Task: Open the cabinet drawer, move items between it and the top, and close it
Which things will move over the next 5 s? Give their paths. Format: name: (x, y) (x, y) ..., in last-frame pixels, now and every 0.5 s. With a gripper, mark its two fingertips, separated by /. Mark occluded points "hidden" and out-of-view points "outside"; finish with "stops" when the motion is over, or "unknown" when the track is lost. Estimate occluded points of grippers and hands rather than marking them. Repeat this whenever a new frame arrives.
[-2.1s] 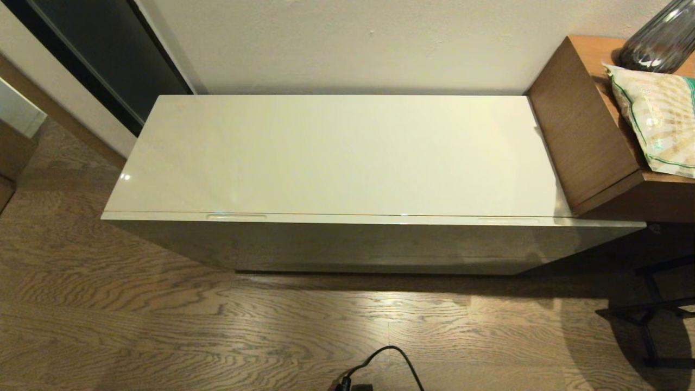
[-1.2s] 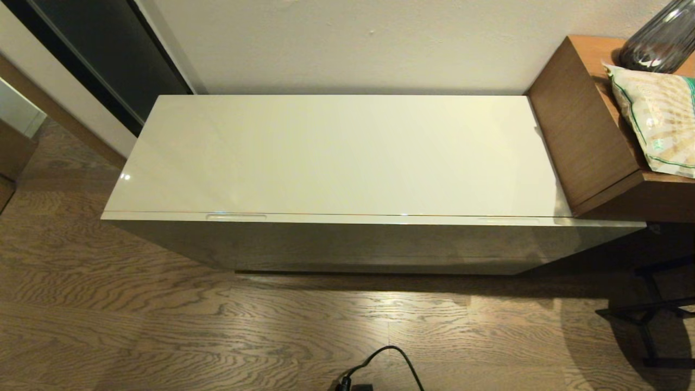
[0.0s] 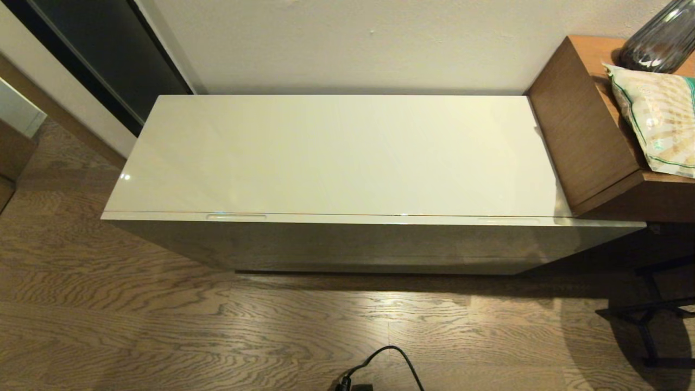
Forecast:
black robot gripper: outside outside outside outside outside (634, 255)/(637, 258) (582, 238)/(586, 238) (530, 221)/(535, 218) (508, 215)/(514, 211) stops

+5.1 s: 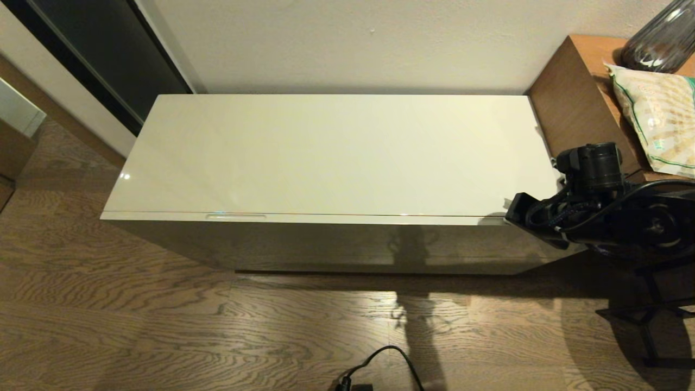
glossy white cabinet drawer: (372, 235) (372, 242) (374, 257) (375, 272) (375, 275) (375, 278) (375, 278) (375, 278) (375, 279) stops
plastic-wrapped white slippers: hidden hidden hidden (526, 266) (527, 270) (528, 273) (528, 274) (528, 274) (528, 275) (528, 278) (529, 282)
black robot gripper: (504, 216)/(509, 213) (507, 229)/(512, 226) (525, 270)/(529, 267) (544, 310)/(548, 305) (570, 293)/(574, 289) (596, 277)/(600, 273) (561, 260)/(565, 256) (535, 282)/(539, 278) (534, 311)/(538, 306) (549, 329)/(553, 324) (564, 347)/(568, 342)

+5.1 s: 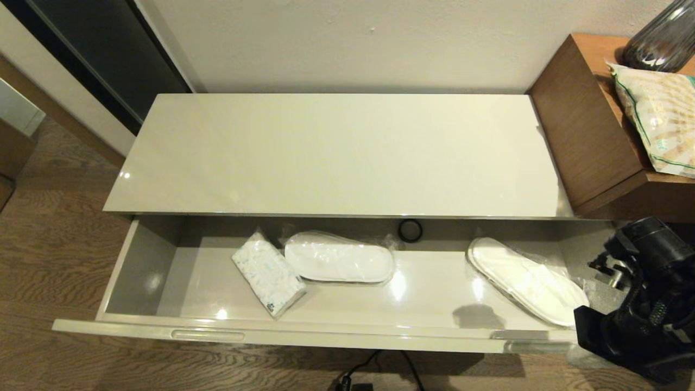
black robot gripper: (568, 352)/(572, 346) (569, 319)/(573, 314) (555, 292)/(563, 281) (536, 284)/(549, 262) (522, 283)/(540, 253) (527, 291)/(547, 258) (526, 297)/(547, 264) (519, 298)/(540, 266) (516, 295)/(535, 267) (519, 293)/(534, 271) (522, 291)/(533, 275)

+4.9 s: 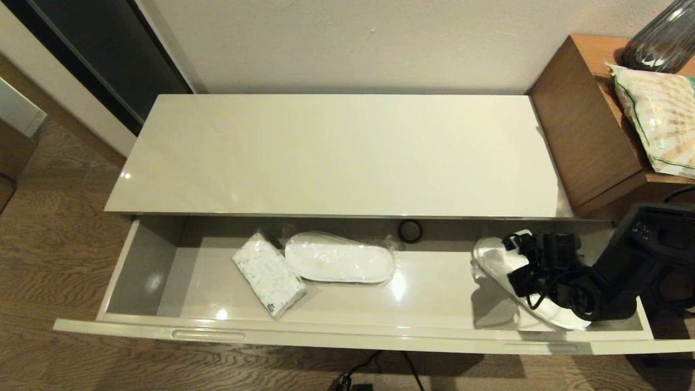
black robot gripper: (521, 291)/(532, 275) (531, 286)/(537, 278) (544, 271)/(548, 265) (541, 269)/(550, 255) (536, 269)/(552, 246) (532, 268)/(553, 237) (542, 283)/(567, 252) (550, 300)/(579, 270) (534, 312)/(562, 283) (507, 299)/(533, 270) (503, 296)/(527, 267)

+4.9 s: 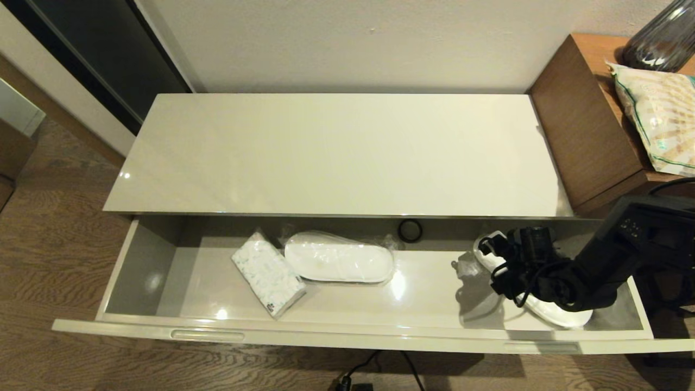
plastic-wrapped white slippers: (533, 281) (532, 280) (538, 277) (548, 274) (558, 272) (583, 266) (608, 260) (570, 270) (532, 281) (502, 289) (502, 289)
black robot gripper: (503, 296)/(528, 267) (504, 294)/(525, 268) (514, 287)/(531, 267) (530, 278)/(542, 264) (545, 269)/(553, 262) (565, 259)/(572, 251) (584, 249)/(592, 240) (589, 251)/(597, 242) (594, 253)/(601, 245) (607, 257)/(615, 248) (638, 269)/(655, 253)

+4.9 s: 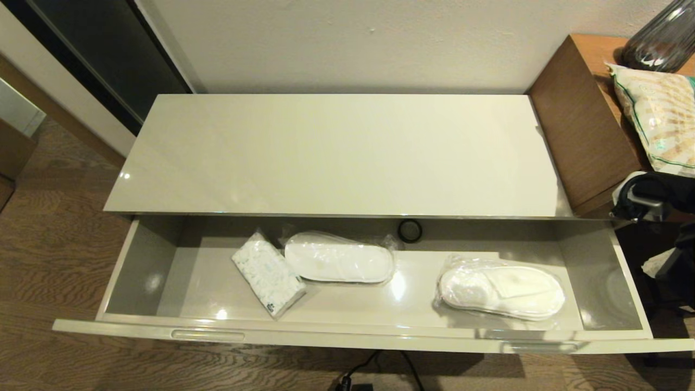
black robot gripper: (643, 267)/(659, 254) (603, 278)/(626, 242) (547, 297)/(569, 261) (518, 303)/(538, 269) (506, 302)/(523, 268) (494, 301)/(509, 266) (489, 301)/(504, 267) (486, 302)/(501, 268) (484, 301)/(499, 269) (493, 290)/(504, 268) (502, 280)/(510, 268)

